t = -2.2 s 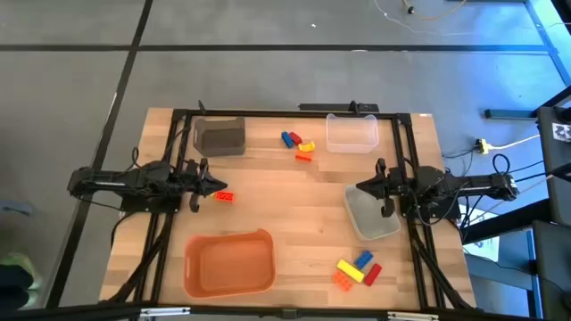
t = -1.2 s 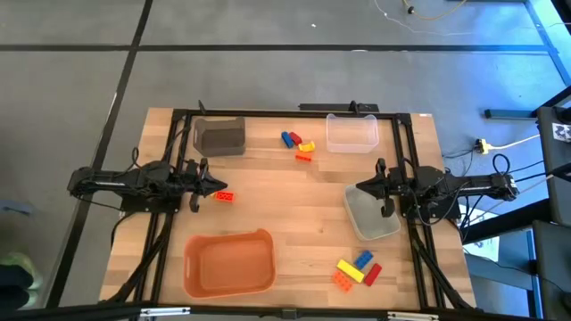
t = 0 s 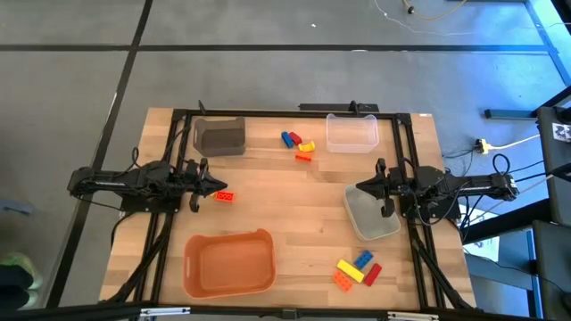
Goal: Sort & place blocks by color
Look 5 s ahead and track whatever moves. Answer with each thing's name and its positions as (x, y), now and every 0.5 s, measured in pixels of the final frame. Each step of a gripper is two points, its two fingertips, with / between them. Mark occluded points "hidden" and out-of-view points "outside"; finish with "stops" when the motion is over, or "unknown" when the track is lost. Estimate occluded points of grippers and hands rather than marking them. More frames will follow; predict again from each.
robot's right gripper: (356, 186)/(356, 185) (356, 186)/(356, 185) (356, 186)/(356, 185) (356, 186)/(356, 185) (356, 186)/(356, 185) (356, 186)/(356, 185) (366, 176)/(366, 175) (401, 147)/(400, 146) (368, 218)/(363, 209) (372, 285)/(375, 274) (365, 278)/(377, 275)

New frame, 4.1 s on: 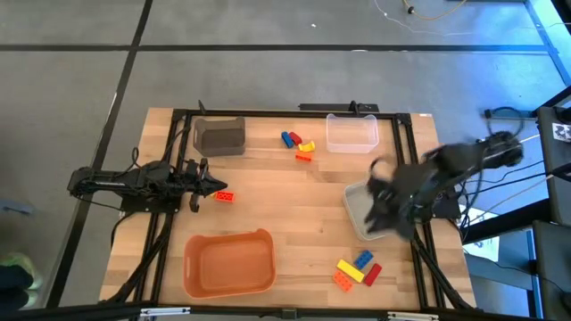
robot's right gripper: (368, 237)/(366, 227) (366, 284)/(372, 274) (368, 277)/(380, 275) (370, 271)/(380, 269) (374, 270)/(383, 267) (389, 286)/(389, 274) (400, 289)/(395, 278) (391, 279)/(385, 267) (387, 283)/(380, 272) stops

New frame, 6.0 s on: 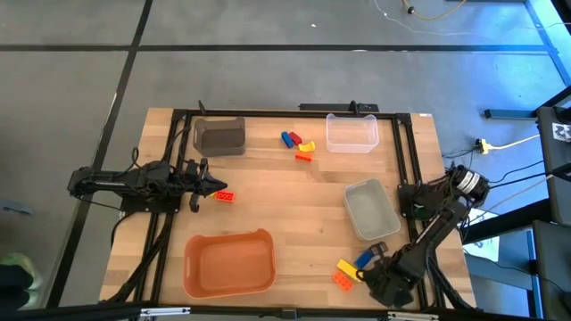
long red brick: hidden hidden (289, 183) (290, 173) (290, 165) (291, 162) (290, 160) (255, 131) (217, 113) (235, 93) (235, 94)
robot's left gripper: (227, 187)/(227, 187) (227, 187)/(227, 187) (225, 167)/(225, 167) (245, 157)/(247, 166) (297, 159)/(299, 171) (295, 156)/(296, 169) (293, 156)/(293, 161) (253, 123)/(255, 129) (210, 114)/(211, 118) (238, 83)/(241, 87) (231, 99)/(233, 102)
robot's right gripper: (385, 280)/(382, 273) (315, 246)/(315, 240) (287, 187)/(288, 182) (288, 175)/(289, 170) (290, 174)/(289, 168) (290, 166)/(290, 160) (289, 162)/(289, 157) (306, 150)/(312, 132) (347, 143)/(351, 126) (336, 110)/(348, 97) (339, 121)/(350, 107)

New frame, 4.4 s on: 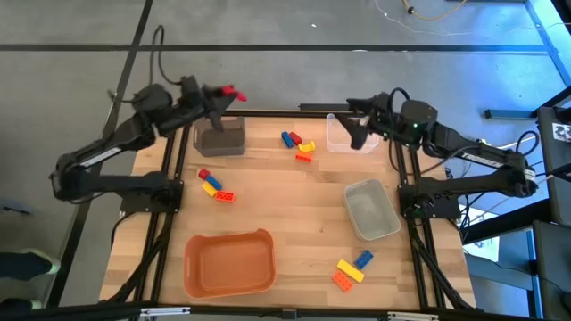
long red brick: (235, 93) (236, 95) (228, 91) (221, 87) hidden (218, 135) stops
robot's left gripper: (235, 86)/(238, 90) (235, 93)/(238, 96) (219, 95)/(222, 98) (218, 81)/(224, 83) (215, 123)/(220, 125) (218, 134)/(222, 136) (214, 130)/(224, 136) (237, 104)/(246, 109) (255, 98)/(260, 108) (253, 93)/(258, 102) (252, 92)/(258, 101)
robot's right gripper: (335, 114)/(346, 100) (337, 116)/(349, 103) (343, 122)/(354, 108) (351, 95)/(369, 94) (349, 122)/(366, 120) (345, 126)/(361, 126) (345, 126)/(361, 126) (340, 135)/(355, 129) (339, 198)/(338, 184) (364, 260)/(361, 240) (366, 272)/(355, 252)

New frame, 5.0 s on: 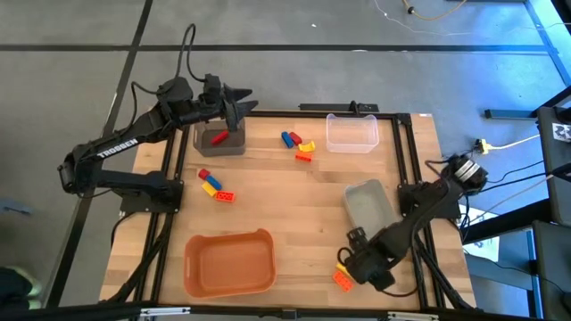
blue studded brick: hidden hidden hidden (332, 218) (332, 182) (331, 145) (331, 109) hidden (347, 135) hidden (346, 135)
robot's left gripper: (252, 92)/(258, 101) (251, 89)/(257, 98) (250, 86)/(256, 95) (252, 92)/(255, 103) (261, 117)/(261, 132) (266, 127)/(266, 141) (264, 122)/(266, 135) (264, 122)/(266, 135) (264, 120)/(266, 134) (263, 119)/(266, 132) (266, 126)/(267, 140)
robot's right gripper: (366, 272)/(355, 252) (374, 266)/(362, 249) (366, 263)/(362, 255) (334, 224)/(333, 215) (292, 154)/(293, 146) (294, 149)/(294, 142) (331, 120)/(336, 116) (349, 137)/(355, 136) (345, 140)/(357, 139) (338, 130)/(350, 124) (327, 154)/(329, 142)

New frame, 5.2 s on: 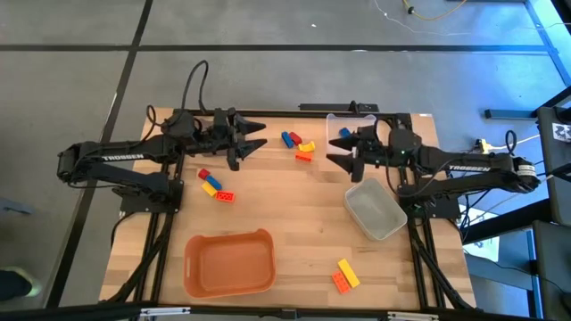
blue brick: (214, 183) (214, 183) (214, 183) (214, 183) (215, 183) (216, 183) (236, 181) (255, 178) (277, 184) (287, 188) (293, 192)
robot's left gripper: (266, 127)/(267, 140) (255, 138)/(260, 150) (218, 168)/(215, 181) (218, 178)/(212, 190) (217, 178)/(211, 189) (215, 180)/(213, 185) (221, 169)/(219, 174) (249, 166)/(250, 170) (275, 186)/(276, 191) (284, 189)/(285, 194) (290, 191)/(290, 196)
robot's right gripper: (326, 155)/(329, 142) (326, 154)/(329, 141) (326, 154)/(329, 141) (326, 155)/(329, 142) (326, 155)/(329, 142) (326, 155)/(329, 142) (326, 155)/(329, 142) (321, 161)/(323, 147) (306, 186)/(306, 169) (298, 198)/(297, 182) (292, 197)/(292, 181)

